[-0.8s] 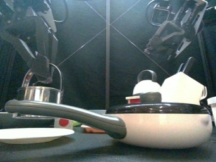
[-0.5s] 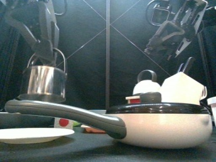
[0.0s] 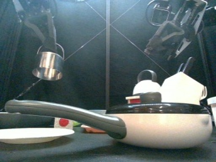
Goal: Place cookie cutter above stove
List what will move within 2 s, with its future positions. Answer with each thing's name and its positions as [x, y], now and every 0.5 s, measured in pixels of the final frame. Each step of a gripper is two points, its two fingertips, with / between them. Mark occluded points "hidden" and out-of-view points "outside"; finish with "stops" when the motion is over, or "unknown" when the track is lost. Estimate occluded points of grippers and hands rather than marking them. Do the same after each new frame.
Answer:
metal cookie cutter with handle: [49, 64] [42, 83] [43, 96] [44, 106] hidden
robot's left gripper: [62, 53]/[59, 47] [46, 71]/[50, 69] [46, 87]/[50, 85] [45, 94]/[49, 94] [45, 97]/[50, 97]
robot's right gripper: [150, 42]/[147, 53] [148, 45]/[145, 56] [145, 52]/[143, 62] [133, 55]/[132, 64] [132, 53]/[131, 63]

